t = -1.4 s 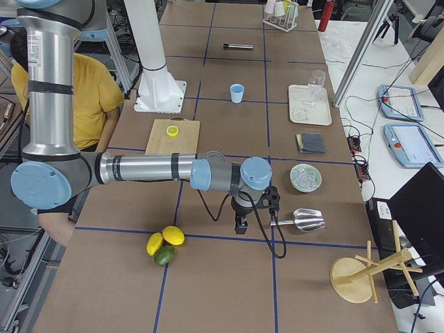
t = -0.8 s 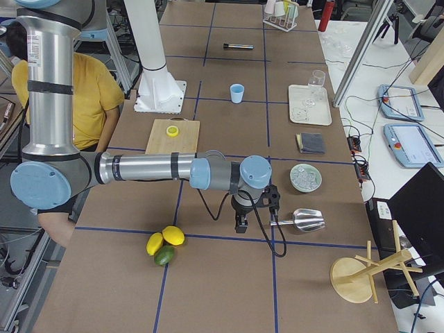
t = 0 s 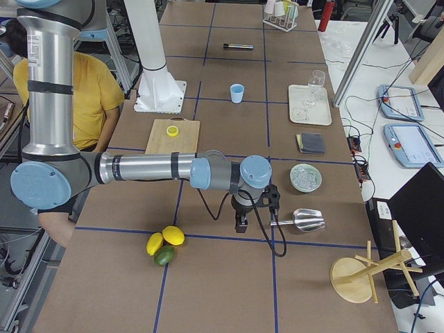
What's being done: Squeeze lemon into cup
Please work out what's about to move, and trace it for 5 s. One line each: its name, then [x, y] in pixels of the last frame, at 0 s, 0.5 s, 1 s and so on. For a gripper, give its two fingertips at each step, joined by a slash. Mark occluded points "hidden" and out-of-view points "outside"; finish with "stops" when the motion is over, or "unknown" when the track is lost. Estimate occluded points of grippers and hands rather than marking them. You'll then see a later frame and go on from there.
robot's right gripper: [237, 203]/[238, 227] [237, 202]/[238, 225] [239, 196]/[240, 220] [229, 166]/[232, 187] [209, 128]/[211, 145] [185, 119]/[187, 133] [171, 119]/[171, 132] [170, 121]/[170, 134] [170, 123]/[170, 136] [171, 124]/[171, 137] [173, 126]/[173, 137]

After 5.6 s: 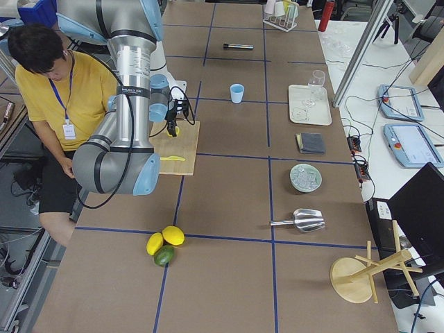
yellow lemon slice: [174, 130] [176, 128] [177, 125] [179, 121] [181, 116] [188, 109] [210, 97] [226, 87] [234, 84] [236, 85] [238, 86]
robot's right gripper: [175, 127]/[175, 136] [178, 125]/[177, 133] [177, 124]/[177, 131] [177, 120]/[177, 127] [179, 116]/[178, 123] [187, 105]/[186, 113] [209, 94]/[207, 102] [229, 82]/[227, 89] [236, 80]/[234, 88] stops

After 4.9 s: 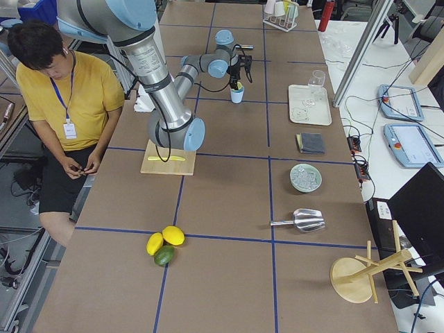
robot's left gripper: outside outside [249, 2]/[244, 6] [249, 18]/[246, 24] [248, 32]/[246, 38] [245, 38]/[243, 44] [241, 44]/[239, 49] [240, 46]/[239, 49] [242, 43]/[241, 45] [244, 41]/[243, 43] [249, 50]/[247, 52]
robot's right gripper: [238, 80]/[236, 90] [240, 77]/[238, 90] [245, 91]/[243, 105] [245, 121]/[246, 137] [241, 135]/[244, 152] [240, 136]/[243, 153] [240, 136]/[243, 153] [240, 136]/[243, 152] [240, 134]/[243, 151] [237, 134]/[240, 151] [234, 137]/[237, 154]

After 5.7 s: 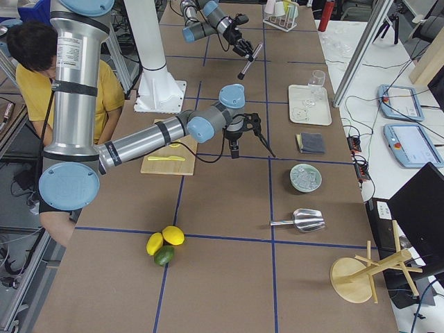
steel muddler with black tip: [250, 61] [248, 65] [245, 69] [242, 74] [239, 80] [238, 83] [238, 83] [238, 77] [240, 67] [242, 56] [246, 49]
robot's left gripper: [254, 59]/[252, 60] [254, 57]/[251, 59] [248, 65]/[245, 67] [243, 71]/[240, 74] [241, 77]/[238, 80] [241, 78]/[238, 81] [241, 78]/[238, 81] [241, 75]/[238, 78] [242, 58]/[238, 60] [246, 43]/[242, 46] [249, 46]/[246, 50]

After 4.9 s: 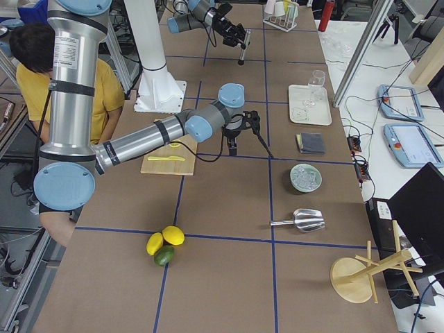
robot's left gripper: [248, 44]/[245, 47] [257, 49]/[253, 52] [256, 45]/[253, 48] [250, 40]/[249, 43] [244, 42]/[244, 44] [242, 42]/[242, 45] stops

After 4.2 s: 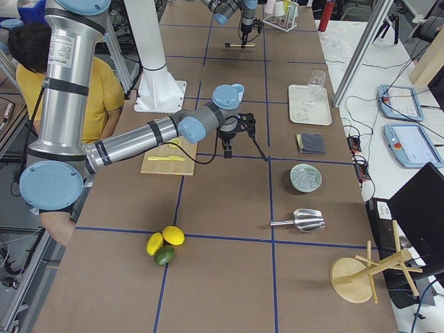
robot's left gripper: [242, 44]/[241, 46] [241, 45]/[241, 48] [242, 41]/[241, 48] [242, 33]/[240, 40] [248, 8]/[244, 14] outside outside stops
robot's right gripper: [225, 137]/[227, 156] [225, 137]/[227, 156] [225, 137]/[227, 156] [226, 142]/[228, 161] [228, 168]/[231, 189] [220, 192]/[223, 215] [215, 198]/[217, 222] stops

